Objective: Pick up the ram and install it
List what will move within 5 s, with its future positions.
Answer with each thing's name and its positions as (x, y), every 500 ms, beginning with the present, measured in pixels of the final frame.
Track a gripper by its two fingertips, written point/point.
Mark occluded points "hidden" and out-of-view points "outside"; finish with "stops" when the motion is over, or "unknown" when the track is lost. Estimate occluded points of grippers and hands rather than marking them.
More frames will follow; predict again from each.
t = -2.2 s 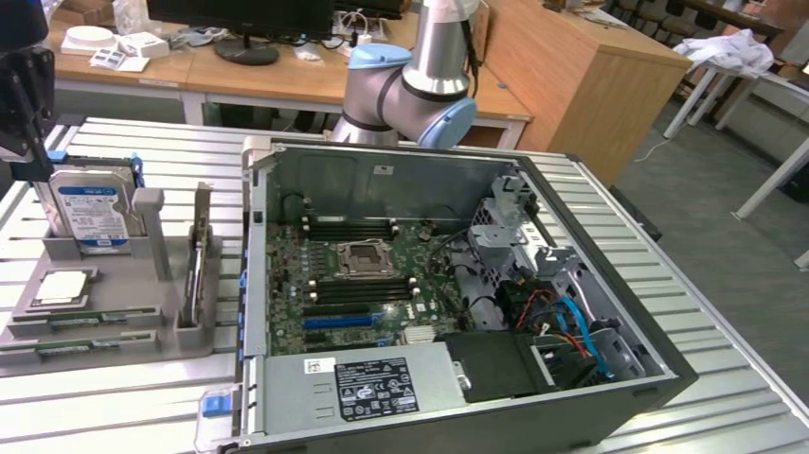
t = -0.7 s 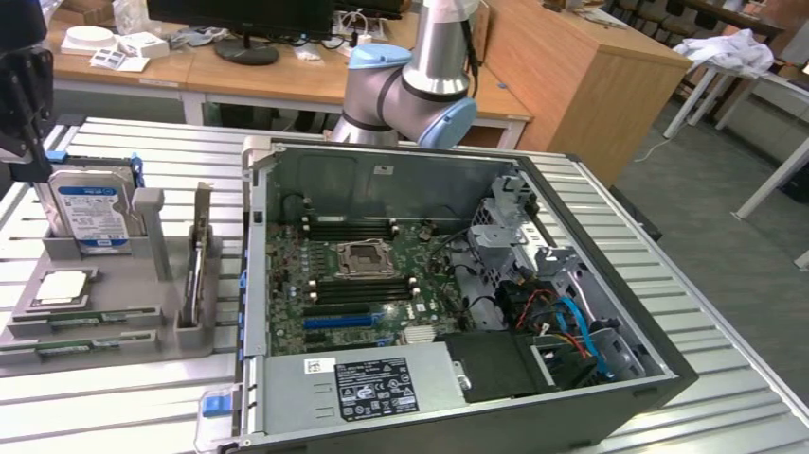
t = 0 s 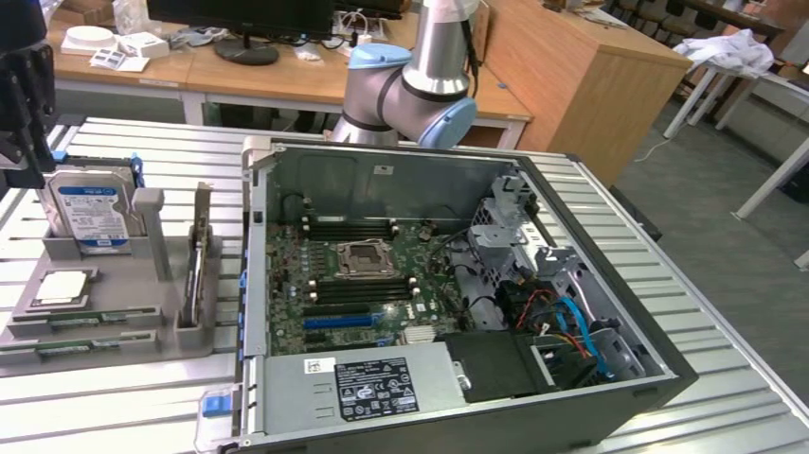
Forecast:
gripper: (42, 170)/(32, 184) (43, 172)/(33, 186) (46, 180)/(37, 194) (50, 188)/(41, 202) (53, 195)/(44, 210) (56, 203)/(47, 217) (58, 210)/(50, 224) (60, 214)/(52, 229) (60, 215)/(52, 230) (62, 219)/(54, 234) (65, 226)/(57, 240)

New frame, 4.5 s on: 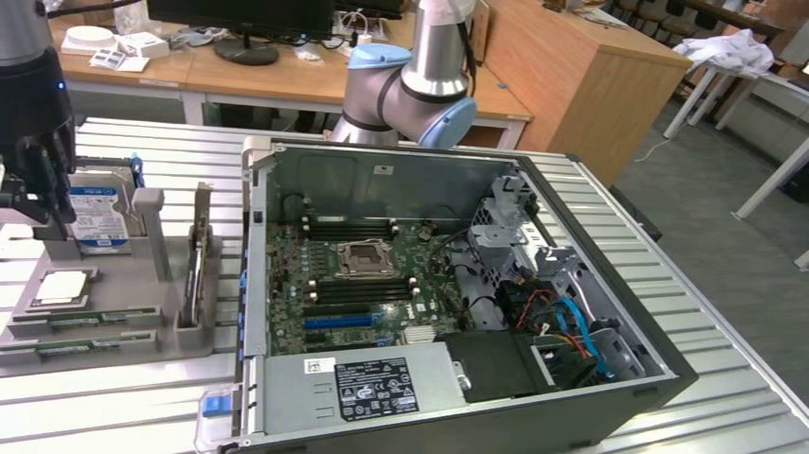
gripper: (62, 219)/(54, 234) (65, 226)/(57, 240) (66, 229)/(59, 244) (67, 233)/(60, 247) (69, 236)/(62, 251) (70, 240)/(63, 255) (72, 244)/(65, 259) (73, 247)/(66, 262) (74, 250)/(67, 265) (76, 254)/(69, 268) (77, 257)/(70, 272)

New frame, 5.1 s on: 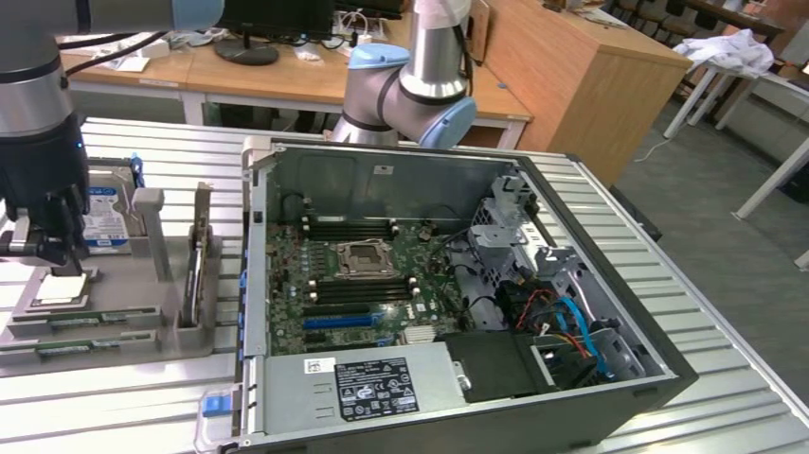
gripper: (77, 258)/(71, 273) (79, 261)/(72, 276) (80, 265)/(74, 280) (81, 268)/(75, 282) (82, 270)/(76, 285) (83, 272)/(76, 286) (83, 272)/(76, 286) (83, 272)/(76, 286) (82, 274)/(76, 288) (80, 277)/(74, 292) (79, 281)/(72, 296)

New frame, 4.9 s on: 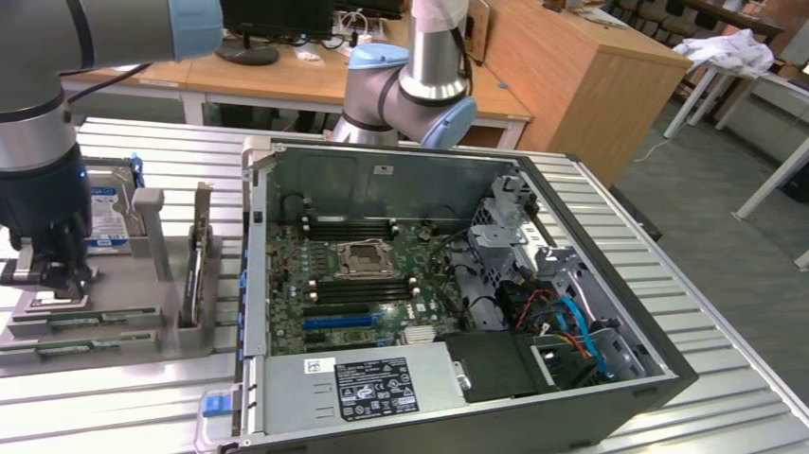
gripper: (79, 280)/(73, 295) (78, 283)/(71, 298) (77, 286)/(70, 301) (76, 288)/(69, 304) (74, 292)/(67, 308) (73, 295)/(66, 311) (71, 299)/(64, 315) (70, 302)/(63, 318) stops

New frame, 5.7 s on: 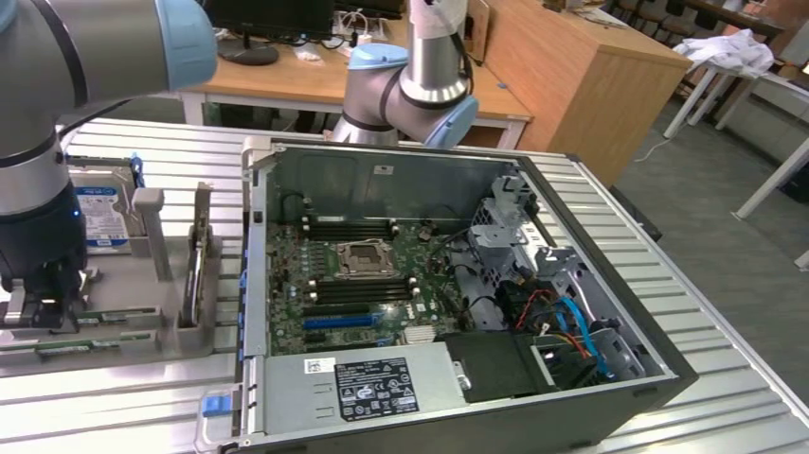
gripper: (74, 312)/(67, 329) (76, 316)/(69, 332) (77, 318)/(70, 335) (78, 321)/(72, 338) (79, 324)/(73, 340) (81, 326)/(74, 343) (82, 328)/(75, 345) (82, 329)/(75, 345) (84, 329)/(78, 345) (89, 328)/(83, 345) (93, 328)/(87, 345)

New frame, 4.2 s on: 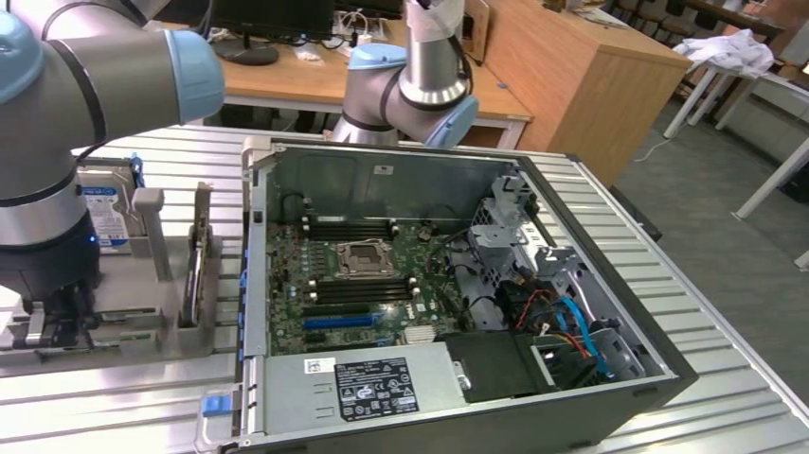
gripper: (87, 329)/(81, 345) (90, 328)/(84, 345) (95, 328)/(90, 345) (98, 328)/(93, 345) stops

